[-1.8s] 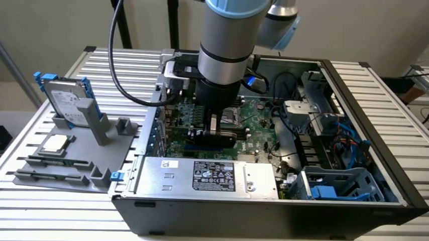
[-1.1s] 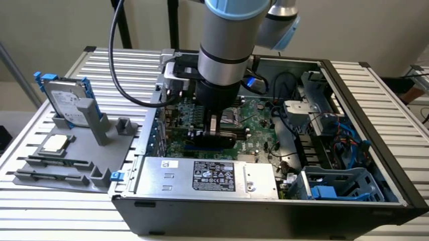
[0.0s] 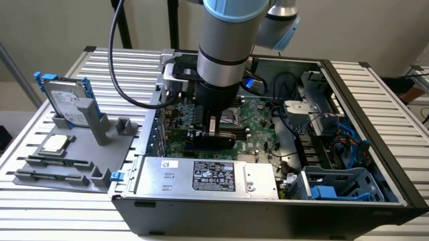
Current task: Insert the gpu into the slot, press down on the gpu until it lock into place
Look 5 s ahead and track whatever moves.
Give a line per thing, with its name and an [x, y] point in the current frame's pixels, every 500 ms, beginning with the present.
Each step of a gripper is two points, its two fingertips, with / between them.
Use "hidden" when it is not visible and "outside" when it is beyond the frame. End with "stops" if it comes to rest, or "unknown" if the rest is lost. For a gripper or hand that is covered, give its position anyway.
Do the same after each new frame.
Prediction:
gripper: [207, 132]/[207, 138] [207, 132]/[207, 138] [207, 133]/[206, 139] [207, 133]/[206, 139] [207, 133]/[206, 139] [207, 133]/[206, 139] [207, 131]/[207, 139] [207, 125]/[207, 133] [207, 119]/[207, 127] [207, 122]/[207, 123] [207, 122]/[207, 122]

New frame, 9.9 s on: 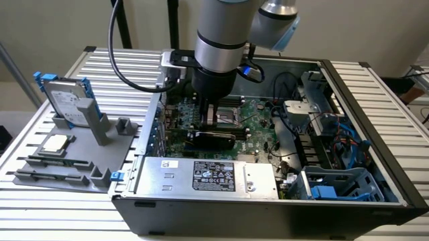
gripper: [203, 127]/[203, 127] [203, 128]/[203, 128] [203, 128]/[203, 129] [203, 129]/[203, 129] [203, 129]/[203, 129] [203, 126]/[203, 127] [202, 124]/[202, 124] [198, 124]/[198, 125] [194, 125]/[194, 125] [190, 125]/[190, 126] [185, 126]/[185, 126]

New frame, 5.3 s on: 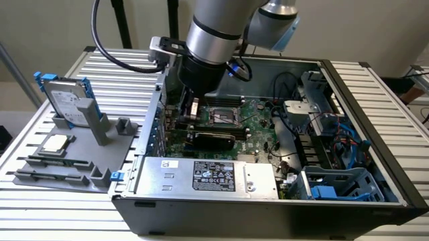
gripper: [182, 126]/[182, 126] [176, 125]/[176, 125] [172, 124]/[172, 124] stops

